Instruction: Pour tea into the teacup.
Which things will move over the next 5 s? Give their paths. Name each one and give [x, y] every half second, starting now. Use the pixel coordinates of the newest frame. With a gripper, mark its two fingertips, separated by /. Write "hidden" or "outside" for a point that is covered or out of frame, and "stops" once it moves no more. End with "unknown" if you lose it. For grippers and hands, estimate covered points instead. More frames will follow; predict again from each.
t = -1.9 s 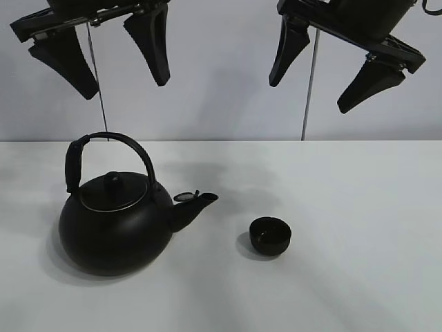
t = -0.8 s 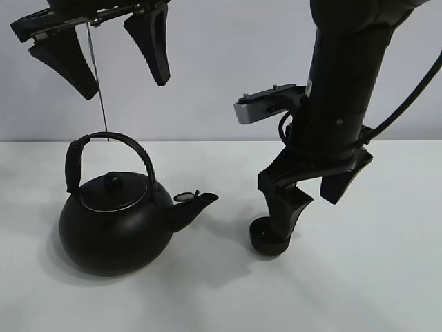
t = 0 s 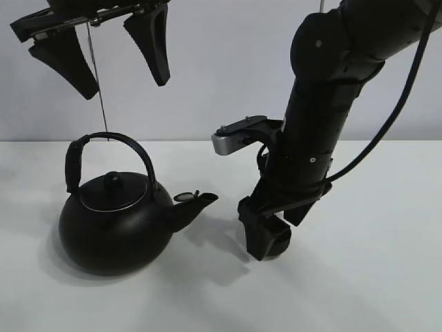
small black teacup: [270, 236] [270, 236] [270, 236] [248, 240] [237, 233] stops
left gripper: [92, 97]/[163, 84] [92, 97]/[163, 84] [92, 97]/[163, 84] [92, 97]/[163, 84] [92, 97]/[163, 84] [92, 97]/[163, 84] [92, 97]/[163, 84] [92, 97]/[163, 84] [96, 94]/[166, 81] [109, 80]/[174, 70] outside
right gripper: [258, 259]/[293, 225] [262, 258]/[285, 233] [262, 259]/[285, 233] [241, 263]/[262, 237] [229, 256]/[251, 230] [225, 255]/[249, 228] [235, 239]/[274, 206] [288, 189]/[343, 164] [312, 81]/[387, 99] [314, 72]/[391, 93] [313, 69]/[389, 91]

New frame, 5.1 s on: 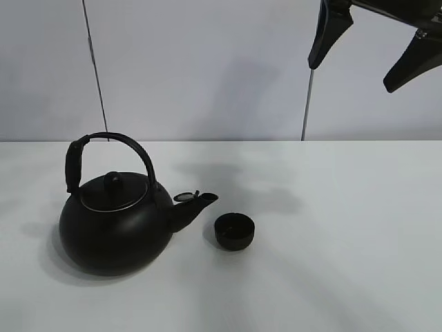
black teapot: [123, 214] [123, 214] [123, 214] [123, 214] [123, 214] [123, 214] [123, 214] [123, 213] [130, 208] [144, 197] [147, 194]
left gripper: outside [81, 64]/[31, 63] [90, 149]/[34, 136] [96, 168]/[36, 147] [98, 160]/[39, 140] [100, 155]/[48, 138] [103, 156]/[68, 144] [105, 156]/[84, 146] [114, 148]/[97, 139] [134, 136]/[119, 128] [140, 132]/[125, 124]
right gripper: [312, 68]/[388, 91] [304, 41]/[374, 66] [301, 24]/[369, 50] [300, 20]/[368, 45] stops

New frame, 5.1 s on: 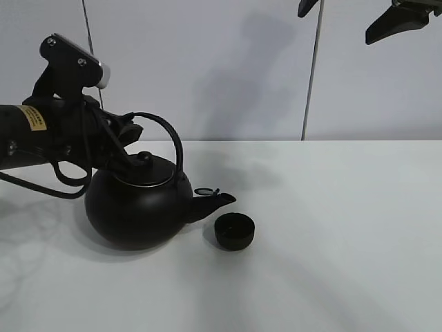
black teapot: [147, 193] [150, 189] [148, 189] [148, 188] [147, 186] [143, 184] [139, 182] [123, 199] [120, 206] [121, 210] [121, 210]
left gripper: [142, 131]/[127, 123] [150, 128]/[136, 119] [152, 128]/[138, 120] [153, 128]/[139, 119] [153, 127]/[139, 118] [140, 126]/[126, 118] [124, 125]/[109, 117] [102, 141]/[85, 133] [98, 149]/[79, 139] [107, 151]/[84, 141] [104, 157]/[64, 142]

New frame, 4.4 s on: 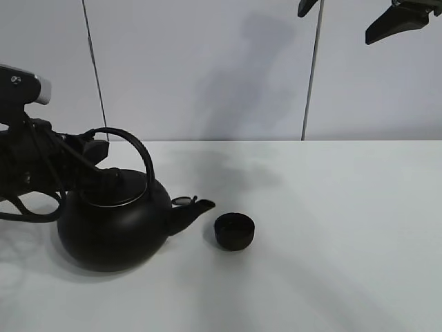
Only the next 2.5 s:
left gripper: [108, 149]/[88, 140] [104, 156]/[68, 142] [101, 162]/[48, 143] [84, 116]/[32, 110] [50, 36]/[8, 32] [46, 35]/[120, 10]
right gripper: [300, 17]/[367, 43] [300, 17]/[367, 43] [300, 17]/[367, 43] [300, 17]/[367, 43] [298, 17]/[365, 44] [294, 31]/[363, 63]

